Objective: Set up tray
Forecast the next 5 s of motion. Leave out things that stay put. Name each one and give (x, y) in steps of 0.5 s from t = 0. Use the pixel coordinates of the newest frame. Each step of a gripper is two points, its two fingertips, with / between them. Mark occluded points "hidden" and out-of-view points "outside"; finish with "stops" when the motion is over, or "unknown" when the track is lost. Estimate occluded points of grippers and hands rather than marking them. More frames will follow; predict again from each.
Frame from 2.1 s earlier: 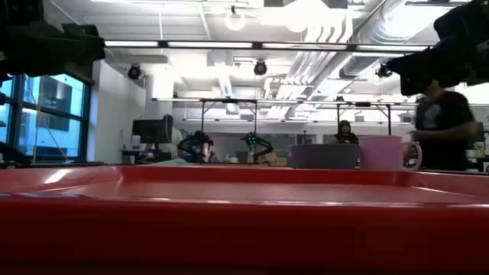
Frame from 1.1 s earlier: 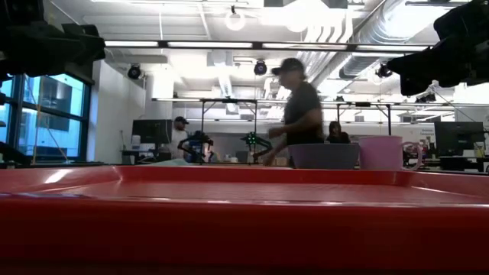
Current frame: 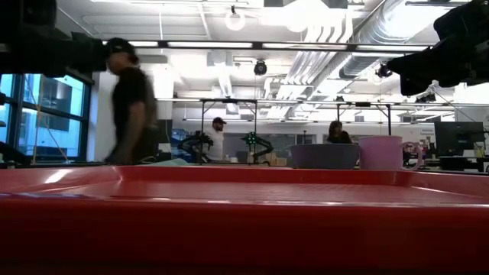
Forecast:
robot's left gripper: (110, 50)/(88, 47) (118, 54)/(100, 44) (130, 64)/(120, 56) (131, 66)/(122, 60) stops
robot's right gripper: (389, 68)/(389, 68) (378, 71)/(378, 71) (378, 68)/(378, 68) (379, 65)/(379, 65) (379, 40)/(378, 43) (388, 31)/(394, 49) (387, 49)/(402, 56) (394, 84)/(417, 85) (389, 100)/(413, 98) (387, 116)/(413, 110) (398, 135)/(428, 131)

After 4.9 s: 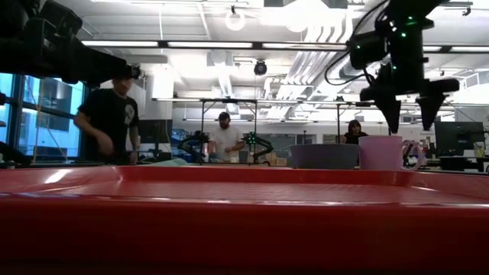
pink mug: (384, 155) (384, 155) (384, 155) (384, 155) (386, 155) (385, 140) (382, 118) (378, 87) (375, 79) (376, 107) (369, 134)
robot's right gripper: (398, 135)/(427, 130) (382, 134)/(412, 134) (385, 147)/(412, 147) (391, 149)/(408, 149) (397, 149)/(400, 149) (397, 149)/(397, 149) (393, 114)/(393, 114) (386, 85)/(386, 85) (379, 74)/(379, 74) (380, 110)/(380, 110) (371, 134)/(371, 134)

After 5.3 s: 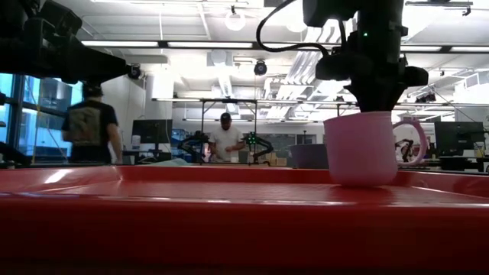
pink mug: (365, 149) (354, 150) (358, 150) stops
robot's right gripper: (371, 136)/(371, 136) (363, 139)/(363, 139) (372, 144)/(372, 144) (366, 132)/(368, 132) (364, 131)/(377, 133) (356, 105)/(377, 112) (304, 60)/(323, 74) (271, 96)/(291, 110) (271, 126)/(294, 137) (274, 146)/(297, 155) (267, 153)/(290, 163)

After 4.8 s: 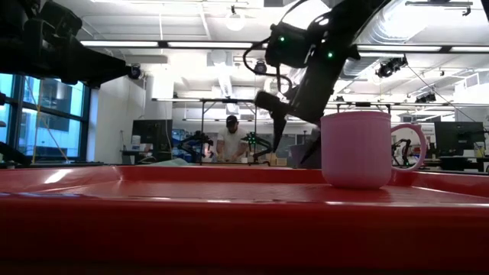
coral red plate: hidden hidden hidden hidden hidden hidden (219, 161) (225, 139) (218, 97) (213, 50) (204, 10)
robot's right gripper: (272, 154)/(296, 162) (268, 156)/(291, 165) (260, 169)/(284, 179) (262, 172)/(277, 179) (267, 176)/(267, 176) (264, 173)/(264, 173) (265, 155)/(265, 156) (269, 115)/(269, 115) (264, 78)/(264, 78) (269, 25)/(269, 25) (277, 1)/(277, 1)

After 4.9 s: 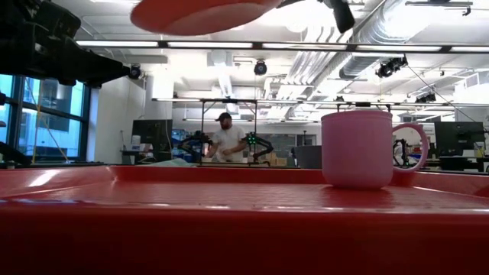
coral red plate: (208, 9) (181, 19) (154, 29) (126, 19) (176, 14) (103, 4) (136, 75) (134, 180) (160, 184) (160, 184) (151, 186)
robot's left gripper: (130, 69)/(121, 64) (130, 69)/(121, 64) (129, 68)/(119, 63) (129, 68)/(119, 63) (129, 68)/(119, 63) (128, 67)/(117, 61) (127, 66)/(115, 59) (126, 66)/(113, 58) (126, 66)/(113, 58) stops
robot's right gripper: (275, 3)/(275, 3) (274, 13)/(274, 13) (275, 43)/(275, 43) (274, 12)/(274, 12) outside outside outside (244, 29)/(244, 29) (301, 105)/(301, 105) (302, 127)/(337, 139) (287, 202)/(359, 214)

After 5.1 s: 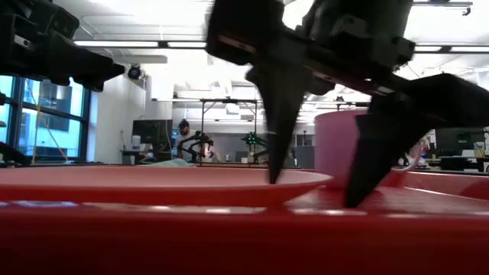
pink mug: (356, 150) (338, 149) stops
coral red plate: (149, 186) (128, 175) (140, 179) (166, 175) (176, 181) (185, 186) (191, 189) stops
robot's right gripper: (266, 210)/(335, 226) (296, 217)/(299, 218) (308, 176)/(308, 176) (342, 149)/(342, 149) (356, 148)/(356, 148) (348, 147)/(351, 147) (310, 130)/(339, 136) (238, 22)/(259, 39) (264, 66)/(281, 72) (284, 96)/(305, 103) (297, 124)/(315, 127)

